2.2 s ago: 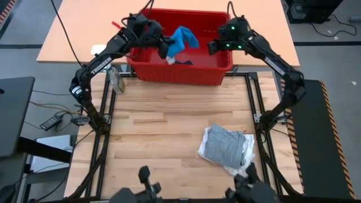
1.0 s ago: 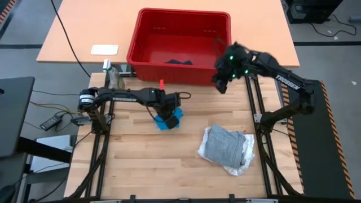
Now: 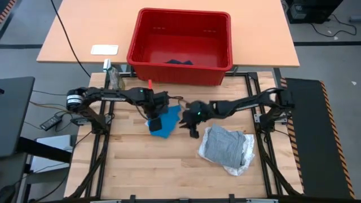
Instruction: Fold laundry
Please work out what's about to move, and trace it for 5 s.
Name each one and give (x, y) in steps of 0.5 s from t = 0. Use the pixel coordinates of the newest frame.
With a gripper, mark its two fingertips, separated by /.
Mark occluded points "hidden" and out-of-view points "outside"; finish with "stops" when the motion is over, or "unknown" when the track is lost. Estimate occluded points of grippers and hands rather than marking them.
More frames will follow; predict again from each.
bright blue garment: (165, 121) (164, 122) (165, 122) (166, 122) (168, 119) (175, 118) (180, 119) (183, 115) (182, 114) (182, 110) (175, 104)
robot's left gripper: (159, 119)/(160, 126) (153, 130)/(151, 137) (155, 131)/(152, 139) (157, 131)/(156, 139) (153, 115)/(154, 124) (158, 109)/(160, 118) (153, 110)/(157, 117) (165, 102)/(169, 113) (175, 100)/(177, 108) (174, 104)/(175, 105) (172, 110)/(172, 110)
robot's right gripper: (180, 127)/(180, 123) (172, 133)/(170, 128) (172, 138)/(168, 130) (171, 134)/(170, 133) (171, 116)/(172, 115) (177, 108)/(177, 108) (177, 105)/(177, 105) (182, 102)/(182, 102) (185, 103)/(185, 103) (184, 99)/(184, 98) (186, 96)/(186, 95)

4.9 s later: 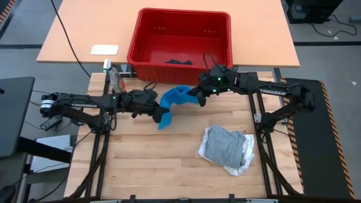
bright blue garment: (174, 101) (175, 110) (175, 103) (174, 93) (173, 97) (177, 98) (182, 97) (182, 95) (176, 90) (176, 86) (175, 96)
robot's left gripper: (169, 111)/(169, 111) (173, 105)/(173, 105) (176, 100)/(176, 100) (175, 90)/(175, 90) (175, 90)/(175, 90) (171, 87)/(172, 87) (164, 96)/(163, 99) (172, 92)/(174, 99) (174, 85)/(176, 95) (173, 85)/(173, 86) (171, 120)/(172, 120)
robot's right gripper: (187, 94)/(188, 93) (176, 107)/(176, 106) (173, 109)/(175, 102) (173, 95)/(180, 87) (172, 95)/(175, 91) (176, 95)/(177, 95) (187, 92)/(187, 91) (188, 93)/(188, 92) (184, 97)/(184, 96) (184, 82)/(184, 81) (185, 121)/(185, 120)

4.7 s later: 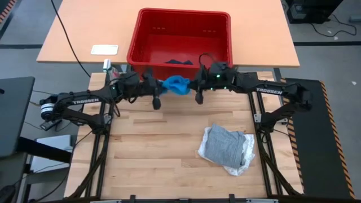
bright blue garment: (176, 85) (175, 104) (174, 116) (170, 108) (169, 107) (168, 115) (169, 122) (171, 123) (177, 125) (188, 128) (211, 128)
robot's left gripper: (172, 86)/(172, 86) (170, 132)/(170, 133) (167, 117)/(168, 117) (170, 110)/(170, 110) (168, 108)/(171, 109) (164, 105)/(168, 106) (155, 126)/(160, 128) (155, 125)/(161, 127) (168, 129)/(171, 132) (180, 128)/(180, 129) (203, 125)/(203, 125)
robot's right gripper: (184, 84)/(185, 83) (184, 134)/(184, 133) (182, 119)/(184, 119) (176, 114)/(178, 111) (179, 109)/(181, 106) (179, 117)/(180, 116) (180, 118)/(181, 115) (176, 121)/(181, 113) (174, 125)/(177, 120) (183, 128)/(184, 127) (208, 128)/(209, 127)

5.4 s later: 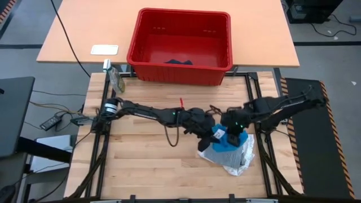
bright blue garment: (228, 138) (228, 147) stops
navy shorts: (179, 65) (179, 65) (179, 65) (179, 65) (179, 65) (179, 65) (179, 65) (179, 67) (178, 80) (181, 76) (184, 63)
red plastic bin: (180, 46) (180, 46) (180, 46) (180, 46) (180, 46) (180, 46) (180, 46) (180, 48) (180, 58) stops
robot's left gripper: (219, 140)/(219, 140) (214, 148)/(215, 152) (215, 134)/(216, 141) (209, 115)/(211, 121) (196, 72)/(199, 75) (174, 51)/(179, 52) (175, 37)/(180, 38) (178, 65)/(182, 67) (180, 80)/(183, 84) (183, 79)/(183, 79) (184, 46)/(184, 46)
robot's right gripper: (226, 137)/(226, 136) (228, 147)/(229, 142) (234, 146)/(237, 138) (228, 151)/(228, 146) (227, 158)/(228, 155) (227, 146)/(227, 145) (212, 107)/(212, 107) (211, 85)/(211, 86) (206, 69)/(207, 68) (201, 63)/(203, 61) (204, 64)/(205, 63)

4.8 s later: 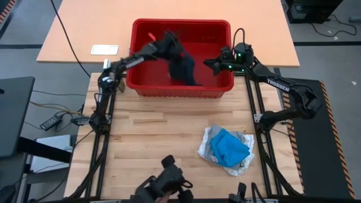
navy shorts: (183, 69) (186, 54) (176, 85) (167, 115) (166, 113) (168, 105) (168, 109) (166, 130) (166, 130) (175, 134) (176, 134)
red plastic bin: (180, 58) (180, 58) (180, 58) (180, 58) (181, 53) (181, 48) stops
robot's left gripper: (185, 61)/(185, 61) (185, 46)/(185, 46) (183, 84)/(183, 84) (173, 115)/(173, 116) (163, 84)/(165, 86) (166, 100)/(169, 106) (167, 121)/(168, 126) (157, 149)/(157, 152) (150, 131)/(152, 133) (146, 135)/(149, 136) (147, 129)/(149, 130)
robot's right gripper: (203, 63)/(204, 61) (205, 69)/(206, 68) (209, 76)/(208, 74) (197, 103)/(196, 101) (194, 78)/(196, 76) (193, 84)/(194, 82) (191, 90)/(192, 88) (186, 91)/(187, 88) (182, 115)/(184, 113) (199, 129)/(200, 127) (189, 108)/(191, 106)

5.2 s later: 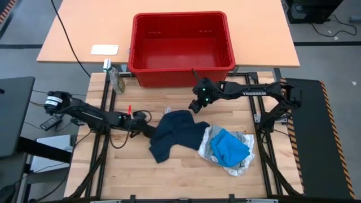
navy shorts: (177, 134) (177, 134) (177, 134) (177, 134) (177, 134) (174, 133) (169, 129) (164, 125) (164, 126) stops
robot's left gripper: (148, 129)/(152, 131) (151, 132)/(155, 133) (152, 132)/(157, 133) (156, 136)/(158, 137) (157, 135)/(157, 135) (157, 132)/(157, 132) (149, 94)/(149, 94) (150, 130)/(150, 130) (151, 135)/(151, 135) stops
robot's right gripper: (189, 108)/(192, 105) (191, 110)/(197, 107) (190, 113)/(196, 110) (190, 112)/(195, 109) (184, 111)/(189, 110) (182, 115)/(182, 114) (181, 85)/(181, 85) (188, 126)/(188, 124) (186, 127)/(188, 122) (184, 127)/(188, 124) (178, 130)/(179, 129)

